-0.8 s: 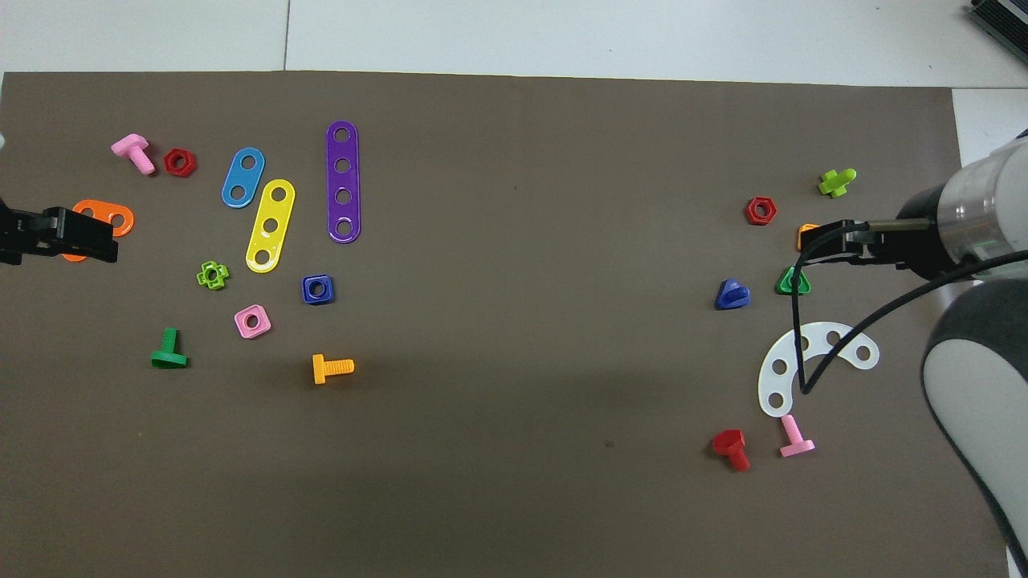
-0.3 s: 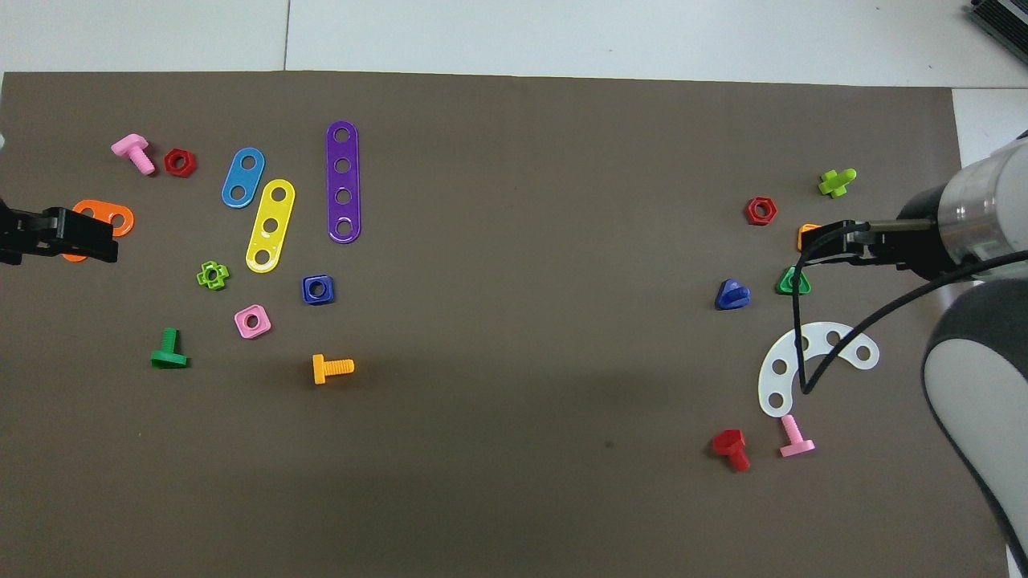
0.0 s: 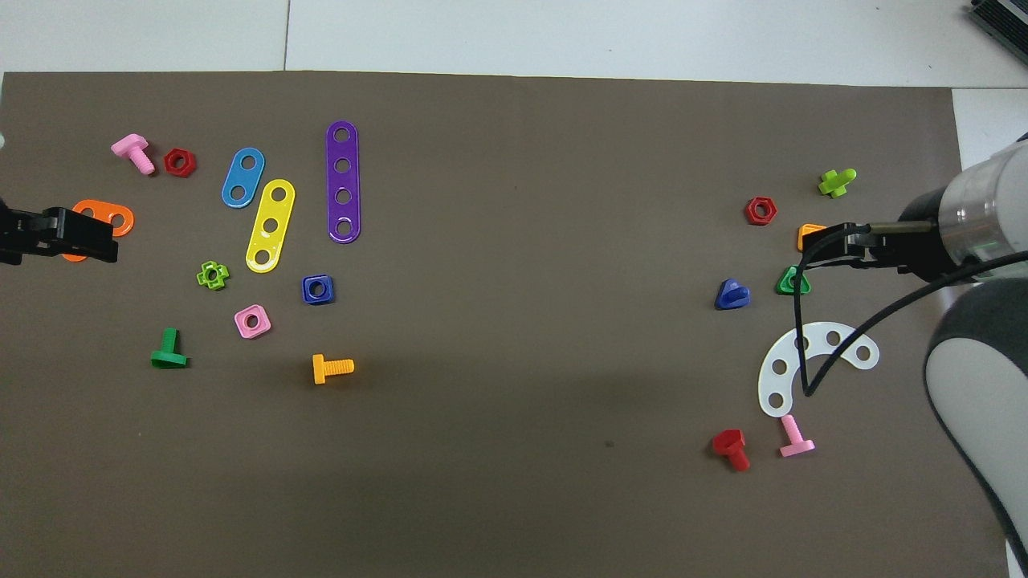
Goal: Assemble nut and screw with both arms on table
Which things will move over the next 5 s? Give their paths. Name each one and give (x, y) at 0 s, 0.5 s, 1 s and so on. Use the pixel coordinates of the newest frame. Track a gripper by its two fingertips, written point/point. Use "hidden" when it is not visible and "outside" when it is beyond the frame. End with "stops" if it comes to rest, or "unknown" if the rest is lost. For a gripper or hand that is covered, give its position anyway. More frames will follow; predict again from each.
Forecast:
blue triangular-head screw: (732, 295) (732, 295) (732, 295) (732, 295) (732, 295) (730, 295) (716, 289) (641, 290) hidden hidden hidden
robot's left gripper: (105, 250)/(14, 254) (105, 250)/(14, 254) (105, 250)/(14, 254) (123, 252)/(32, 253) (201, 258)/(122, 258) (313, 250)/(254, 254) (348, 271)/(303, 275) (341, 263)/(297, 268) (335, 272)/(292, 277) (327, 280)/(290, 284) (325, 280)/(297, 283)
robot's right gripper: (899, 262)/(812, 259) (905, 258)/(820, 254) (840, 259)/(770, 256) (789, 276)/(733, 276) (756, 284)/(710, 286) (745, 291)/(717, 292) (737, 286)/(726, 287) (642, 289)/(631, 287) (553, 295)/(542, 292) (523, 302)/(512, 299) (560, 284)/(510, 269)

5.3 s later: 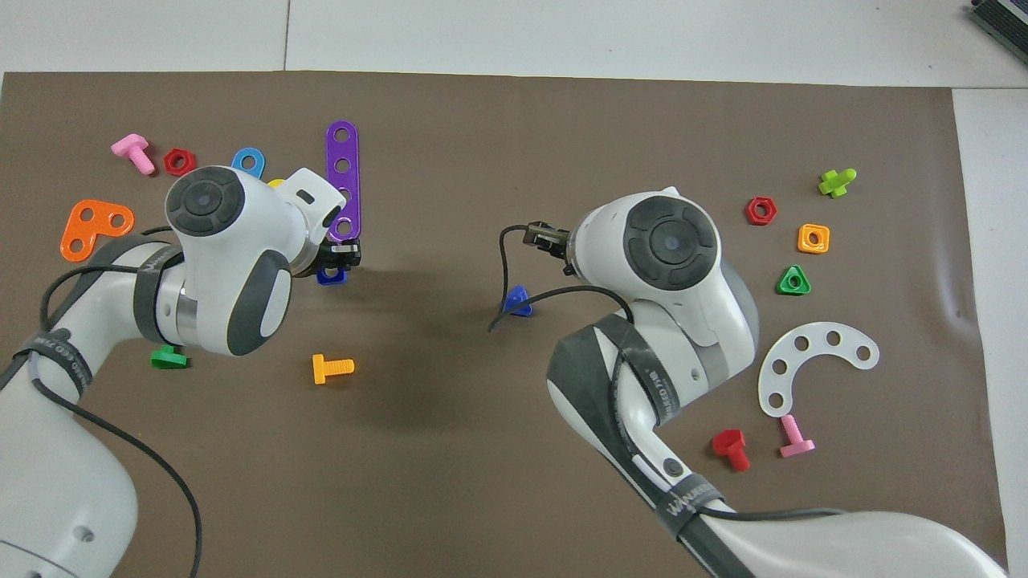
blue square nut: (331, 270) (466, 293) hidden hidden hidden hidden (514, 305) stops
robot's left gripper: (341, 262)/(313, 265) (475, 279)/(447, 285) (538, 299)/(510, 305) (531, 289)/(503, 296) (530, 289)/(502, 296) (530, 293)/(495, 301) (525, 276)/(468, 289) (356, 191)/(289, 204) (207, 240)/(132, 245) (192, 256)/(110, 263) (181, 250)/(98, 259)
robot's right gripper: (603, 265)/(544, 244) (748, 232)/(679, 213) (848, 251)/(768, 241) (862, 247)/(780, 249) (867, 246)/(786, 250) (871, 249)/(789, 252) (873, 251)/(791, 254) (890, 250)/(806, 251) (903, 254)/(817, 255) (897, 256)/(811, 258) (894, 258)/(808, 260)

